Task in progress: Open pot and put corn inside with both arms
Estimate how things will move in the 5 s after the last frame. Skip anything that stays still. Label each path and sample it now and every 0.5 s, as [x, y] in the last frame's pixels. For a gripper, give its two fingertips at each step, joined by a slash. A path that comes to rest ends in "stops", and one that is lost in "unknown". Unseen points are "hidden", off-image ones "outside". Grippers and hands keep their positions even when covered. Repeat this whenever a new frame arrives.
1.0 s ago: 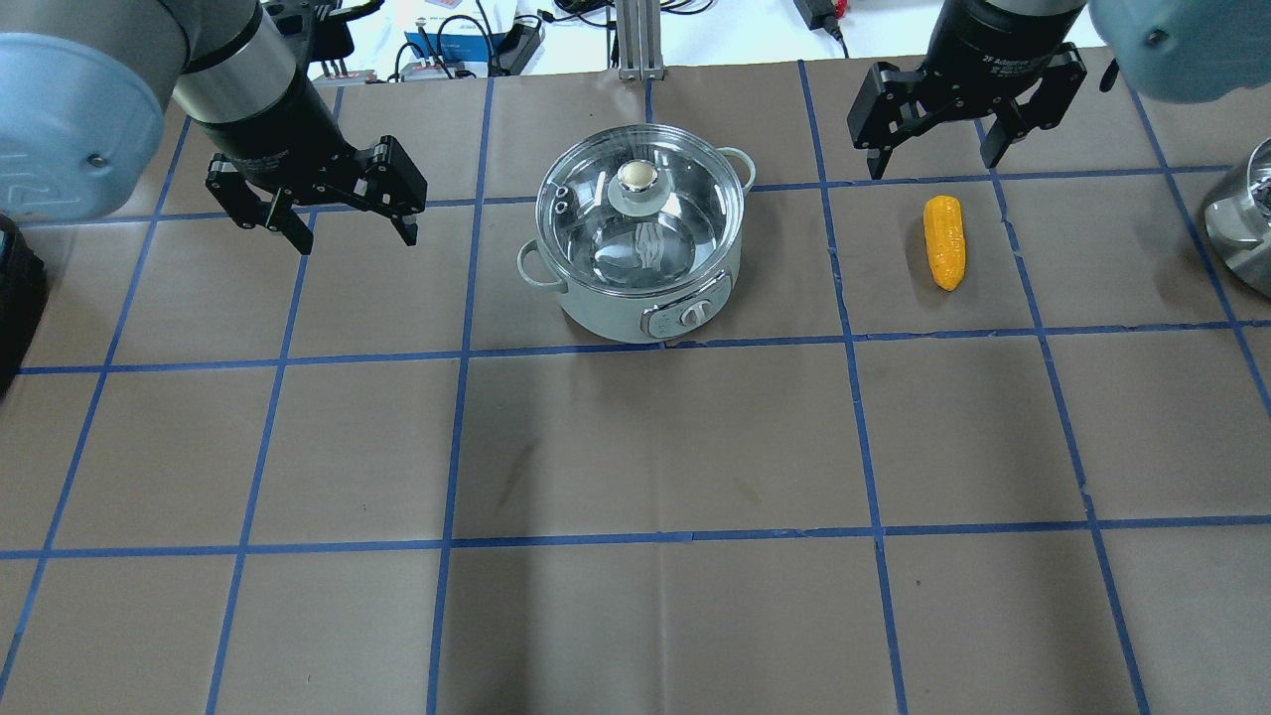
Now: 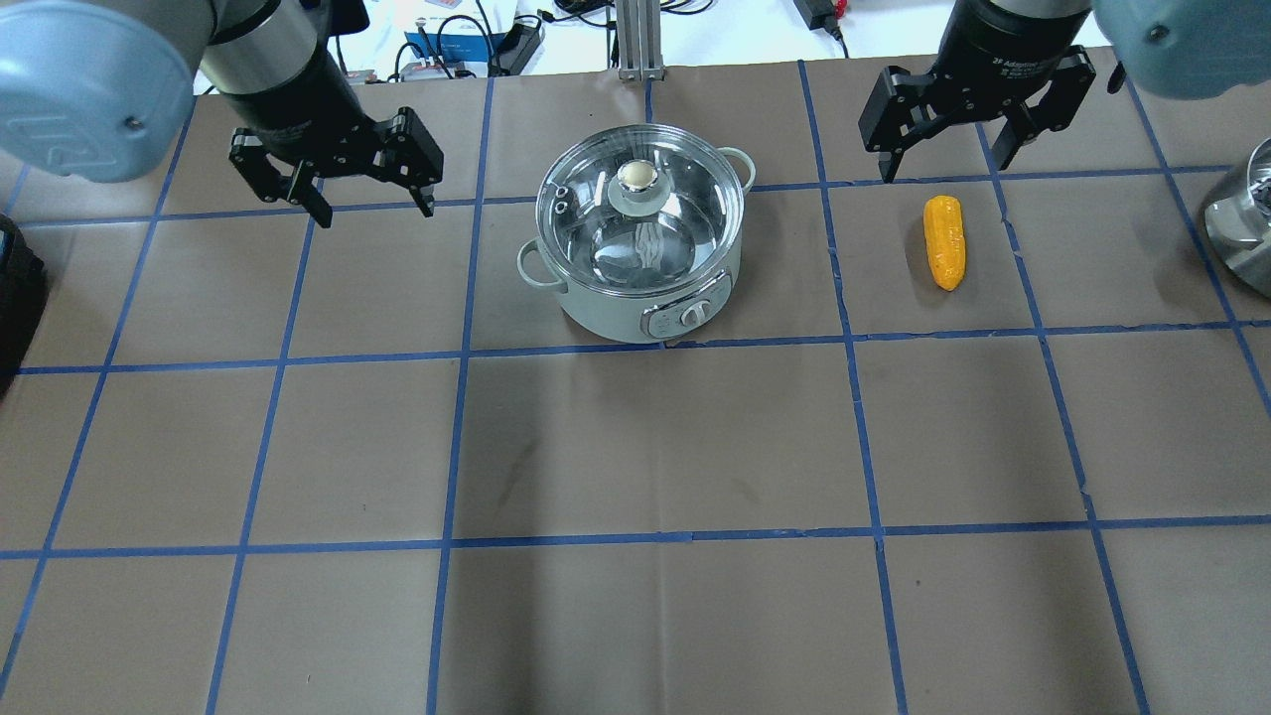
glass pot lid: [639, 209] [639, 209] [639, 209] [639, 209] [639, 209] [638, 190] [505, 156] [396, 157] [356, 237] [368, 274] [379, 278]
yellow corn cob: [945, 240] [945, 240] [945, 240] [946, 240] [952, 234] [985, 197] [895, 160] [800, 158] [687, 201] [647, 233] [647, 238]
robot's left gripper: [359, 207]/[451, 196] [527, 177]/[606, 165] [580, 186]/[654, 170] [596, 192]/[670, 174] [608, 195]/[675, 181] [617, 170]/[659, 162] [508, 131]/[551, 124] [314, 163]/[354, 162] [306, 237]/[341, 237] [346, 258]/[379, 255] [338, 244]/[399, 239]
robot's right gripper: [887, 174]/[988, 164] [916, 179]/[1000, 177] [927, 217]/[999, 219] [916, 238]/[978, 239] [932, 234]/[961, 234] [963, 189]/[995, 189] [891, 148]/[925, 147] [701, 168]/[732, 164] [633, 201]/[663, 198] [631, 235]/[659, 231] [632, 240]/[662, 236]

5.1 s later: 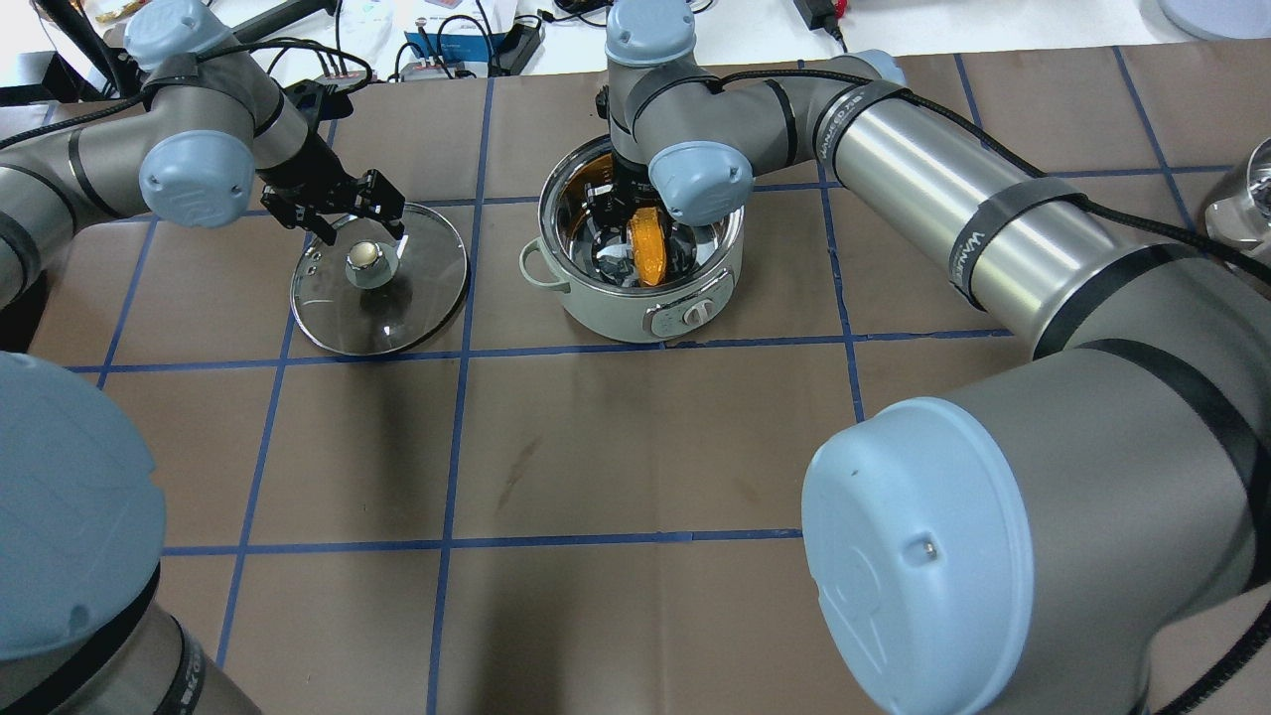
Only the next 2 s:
robot's left gripper: [337, 240]/[399, 235] [313, 197]/[388, 198] [274, 161]/[366, 167] [326, 169]/[419, 179] [329, 209]/[426, 218]
robot's right gripper: [630, 236]/[664, 231] [631, 186]/[708, 178] [768, 144]/[870, 143] [880, 205]/[989, 205] [887, 216]/[1000, 215]

